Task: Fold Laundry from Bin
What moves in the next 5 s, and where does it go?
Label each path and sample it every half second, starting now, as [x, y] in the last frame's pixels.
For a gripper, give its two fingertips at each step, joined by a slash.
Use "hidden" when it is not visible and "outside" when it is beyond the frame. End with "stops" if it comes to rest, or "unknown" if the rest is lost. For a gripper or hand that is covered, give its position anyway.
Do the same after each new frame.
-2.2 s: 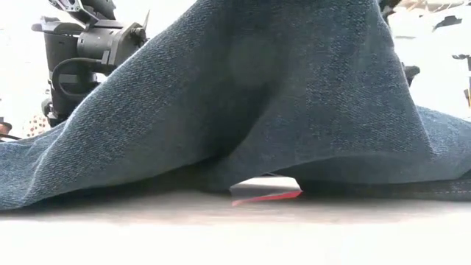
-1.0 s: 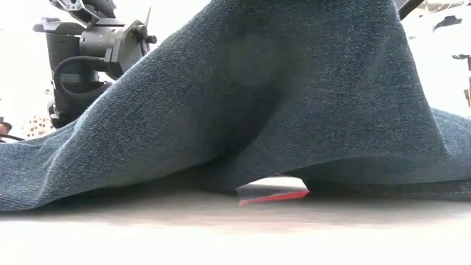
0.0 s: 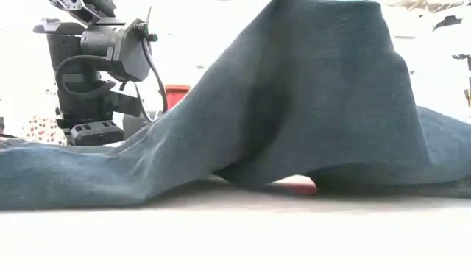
blue jeans: [272, 129] [275, 127] [277, 125] [278, 125] [274, 123] [265, 117] [256, 110] [240, 113] [226, 148] [228, 166] [228, 163]
robot's left gripper: [91, 172]/[91, 172] [82, 174]/[82, 174] [37, 178]/[37, 178] [38, 176]/[38, 176] [40, 178]/[40, 178] [41, 177]/[41, 177] [42, 177]/[42, 177] [41, 177]/[41, 177] [31, 177]/[31, 177] [7, 173]/[7, 173] [5, 169]/[5, 169]
robot's right gripper: [353, 73]/[353, 72] [412, 114]/[412, 114] [429, 119]/[438, 110] [355, 101]/[382, 106] [301, 145]/[328, 145] [328, 168]/[350, 159] [363, 124]/[363, 124] [363, 30]/[364, 31] [371, 34]/[372, 34] outside outside

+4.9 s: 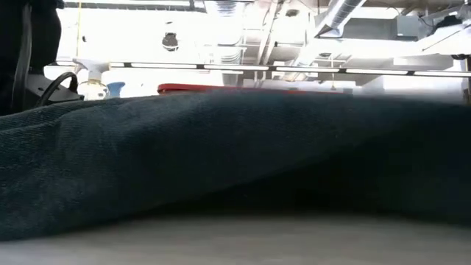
blue jeans: [228, 162] [228, 166] [228, 166] [228, 166] [228, 166] [228, 166] [228, 166] [228, 166] [228, 166] [227, 170] [224, 175]
robot's left gripper: outside [71, 141]/[71, 141] [122, 114]/[122, 114] [129, 149]/[129, 149] [127, 151]/[127, 151] [127, 151]/[127, 151] [122, 153]/[122, 153] [115, 155]/[115, 155] [106, 157]/[106, 157] [103, 154]/[103, 154] [46, 161]/[46, 161]
robot's right gripper: outside outside [369, 83]/[383, 80] [398, 114]/[410, 108] [413, 149]/[426, 143] [424, 149]/[424, 149] [392, 118]/[392, 118] [366, 103]/[368, 103] [365, 109]/[376, 107] [369, 87]/[372, 92] outside/[470, 82]

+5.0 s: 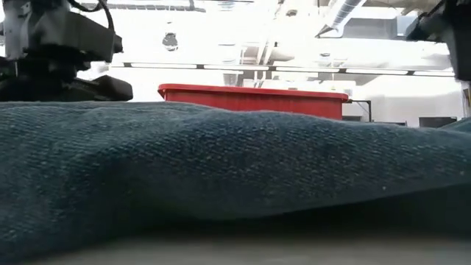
blue jeans: [224, 175] [224, 175] [228, 179] [235, 174] stops
robot's left gripper: [46, 161]/[46, 161] [118, 35]/[118, 35] outside outside outside outside outside outside outside outside outside
robot's right gripper: outside/[470, 82] outside/[455, 141] [470, 129]/[469, 129] outside [437, 53]/[438, 53] [418, 54]/[418, 54] [418, 54]/[419, 54] stops

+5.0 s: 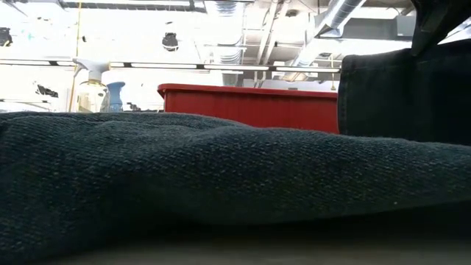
blue jeans: [239, 174] [239, 175] [237, 172] [225, 132] [211, 100] [200, 96] [191, 105] [188, 118] [185, 115] [186, 112] [194, 116]
robot's left gripper: outside outside outside outside outside outside [108, 44]/[108, 44] [86, 72]/[86, 72] [106, 66]/[106, 66] [104, 66]/[104, 66] [101, 66]/[101, 66]
robot's right gripper: [415, 56]/[416, 56] [415, 56]/[416, 56] [414, 55]/[415, 56] [372, 32]/[373, 32] [339, 36]/[339, 36] [362, 58]/[362, 58] [389, 63]/[389, 62] [379, 78]/[379, 77] [377, 60]/[378, 59] [385, 42]/[385, 42] [411, 65]/[412, 65]

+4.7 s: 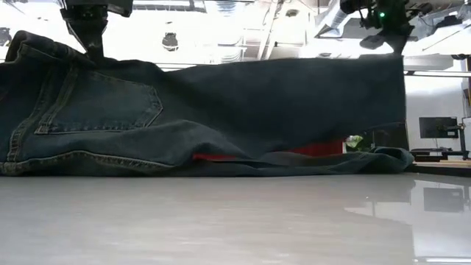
blue jeans: [188, 113] [199, 118] [205, 125] [208, 131] [217, 149] [217, 151] stops
robot's left gripper: [104, 66]/[104, 66] [99, 66]/[99, 66] [98, 89]/[98, 89] [98, 95]/[98, 95] [84, 95]/[84, 94] [147, 84]/[150, 78] [155, 117]/[154, 118] [180, 123]/[179, 125] stops
robot's right gripper: [399, 54]/[399, 54] [428, 71]/[428, 71] [432, 83]/[433, 82] [424, 91]/[427, 89] [419, 94]/[423, 92] [418, 84]/[422, 82] [386, 46]/[390, 46] [358, 11]/[355, 20] [331, 69]/[312, 72] [311, 138]/[293, 135] [296, 153]/[285, 148]

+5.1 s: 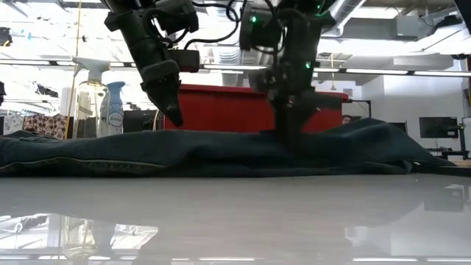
robot's left gripper: [181, 125]/[182, 125] [182, 126]/[183, 125] [179, 138]/[178, 139] [178, 139]/[178, 139] [173, 141]/[167, 141] [172, 141]/[166, 141] [174, 141]/[167, 141] [179, 140]/[173, 139] [179, 157]/[171, 159] [178, 164]/[171, 166] [178, 164]/[170, 165]
robot's right gripper: [288, 143]/[279, 138] [270, 120]/[265, 118] [272, 44]/[269, 53] outside/[338, 0] [261, 81]/[270, 101] [195, 142]/[214, 152] [196, 149]/[211, 156] [179, 161]/[193, 168] [189, 169]/[189, 169] [185, 176]/[186, 177] [166, 151]/[184, 164]

